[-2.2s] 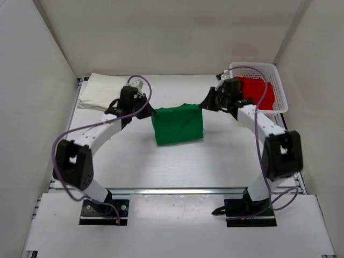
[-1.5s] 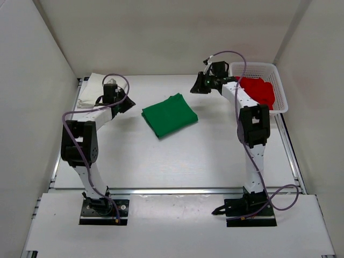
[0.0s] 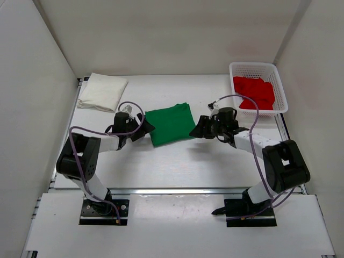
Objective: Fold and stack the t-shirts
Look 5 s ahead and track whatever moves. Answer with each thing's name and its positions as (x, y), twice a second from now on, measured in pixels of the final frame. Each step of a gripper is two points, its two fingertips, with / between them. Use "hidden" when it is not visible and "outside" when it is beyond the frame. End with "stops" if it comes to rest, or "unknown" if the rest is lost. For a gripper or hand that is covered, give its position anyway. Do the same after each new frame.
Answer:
green t-shirt: (170, 124) (172, 104) (161, 92) (132, 93) (105, 94) stops
red t-shirt: (255, 93) (255, 93) (255, 93) (255, 93) (255, 93) (255, 93) (254, 93) (244, 87) (207, 75) (194, 106) (183, 137)
robot's left gripper: (145, 134)/(154, 128) (167, 116)/(167, 116) (139, 67)/(139, 67) (88, 118)/(91, 104) (150, 106)/(161, 101) (177, 159)/(189, 162) (175, 160)/(187, 163) (169, 150)/(180, 151) (139, 129)/(148, 125) (136, 129)/(147, 125) (151, 145)/(165, 146)
robot's right gripper: (190, 133)/(196, 134) (194, 136)/(200, 136) (198, 140)/(204, 140) (194, 143)/(200, 143) (209, 93)/(210, 93) (258, 85)/(267, 90) (256, 93)/(258, 93) (254, 56)/(256, 57) (226, 39)/(228, 39) (192, 101)/(200, 103) (207, 142)/(209, 142)

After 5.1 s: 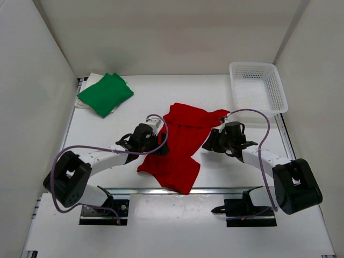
red t-shirt: (180, 146) (179, 146) (181, 147) (185, 149) (184, 149) (184, 149) (182, 139) (166, 112) (174, 115) (186, 122) (187, 120)
robot's left gripper: (157, 147)/(169, 150) (174, 151)/(182, 155) (164, 157)/(165, 158) (178, 160)/(184, 162) (168, 117)/(180, 120) (180, 118)/(184, 120) (168, 108)/(168, 108) (129, 86)/(129, 86) (119, 102)/(119, 102) (128, 115)/(128, 115) (119, 105)/(130, 97)
robot's right gripper: (202, 146)/(208, 147) (206, 146)/(213, 148) (210, 124)/(213, 126) (186, 91)/(192, 91) (203, 155)/(209, 155) (206, 168)/(212, 169) (208, 128)/(209, 129) (207, 74)/(208, 74) (221, 58)/(224, 58) (210, 60)/(211, 60) (206, 53)/(217, 54)

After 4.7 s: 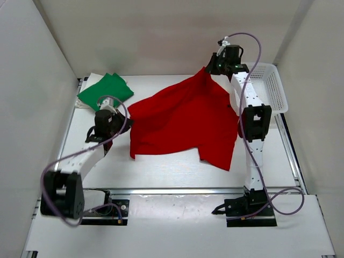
red t-shirt: (188, 120) (186, 120) (185, 120) (185, 120) (185, 120) (185, 120) (185, 120) (184, 116) (181, 110) (180, 110) (178, 120)
robot's left gripper: (132, 120)/(132, 120) (117, 111)/(128, 103) (119, 139)/(125, 135) (126, 140)/(127, 138) (129, 132)/(129, 132) (137, 136)/(137, 136) (137, 135)/(137, 135) (137, 136)/(137, 136) (138, 134)/(138, 134) (100, 65)/(100, 65) (104, 72)/(104, 72)
robot's right gripper: (205, 69)/(207, 69) (203, 61)/(206, 61) (202, 134)/(205, 134) (210, 152)/(214, 152) (222, 161)/(228, 164) (229, 167)/(236, 172) (226, 164)/(230, 168) (225, 168)/(227, 170) (226, 159)/(228, 160) (253, 70)/(255, 70) (231, 48)/(233, 48)

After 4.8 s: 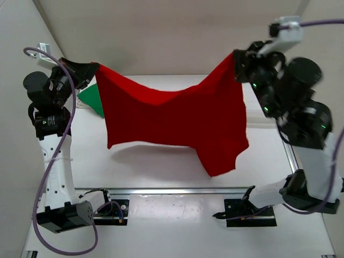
red t-shirt: (180, 116) (174, 128) (177, 80) (175, 76) (174, 110) (178, 124) (180, 128) (179, 125) (178, 121) stops
robot's left gripper: (98, 63)/(98, 63) (121, 78)/(121, 78) (100, 28)/(100, 28) (108, 72)/(108, 72) (115, 138)/(115, 138) (119, 153)/(119, 153) (121, 149)/(121, 149) (119, 142)/(119, 142) (118, 139)/(118, 139) (121, 133)/(121, 133) (115, 139)/(119, 134)
robot's right gripper: (233, 50)/(236, 50) (217, 55)/(218, 55) (247, 9)/(248, 9) (239, 75)/(241, 75) (228, 144)/(229, 144) (229, 170)/(230, 170) (228, 164)/(230, 165) (231, 142)/(233, 142) (231, 124)/(232, 124) (230, 119)/(231, 119) (228, 120)/(229, 121)

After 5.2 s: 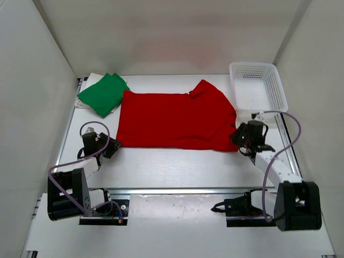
red t-shirt: (178, 119) (178, 119) (178, 120) (176, 126) (174, 131) stops
robot's left gripper: (117, 148)/(121, 142) (121, 142)/(121, 142) (119, 142)/(119, 142) (115, 149)/(115, 149) (104, 160)/(113, 148) (145, 148)/(147, 147) (148, 153)/(151, 153) (147, 153)/(150, 152) (144, 154)/(146, 153) (146, 154)/(148, 154) (154, 153)/(157, 152)
robot's right gripper: (230, 135)/(232, 136) (234, 147)/(237, 149) (239, 144)/(240, 145) (237, 155)/(238, 155) (233, 154)/(240, 159) (209, 148)/(210, 149) (206, 151)/(207, 151) (206, 154)/(207, 154) (201, 147)/(202, 147) (192, 133)/(193, 133) (197, 134)/(198, 134)

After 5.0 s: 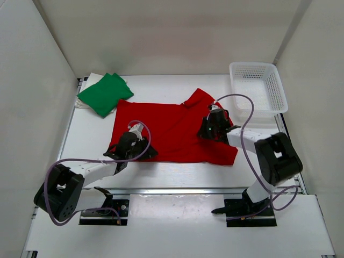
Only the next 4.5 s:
red t-shirt: (174, 131) (174, 131) (177, 133) (177, 137) stops
robot's left gripper: (154, 153)/(157, 152) (155, 153)/(158, 153) (157, 157)/(160, 156) (154, 164)/(157, 164) (139, 134)/(143, 133) (115, 110)/(117, 108) (116, 111)/(119, 110) (118, 112)/(118, 112) (119, 114)/(119, 114) (121, 114)/(121, 114)
robot's right gripper: (197, 134)/(198, 134) (198, 129)/(199, 129) (223, 155)/(224, 155) (219, 158)/(220, 159) (196, 144)/(197, 144) (193, 135)/(199, 135) (192, 140)/(197, 140) (195, 134)/(200, 134) (200, 98)/(205, 99) (198, 94)/(205, 94)

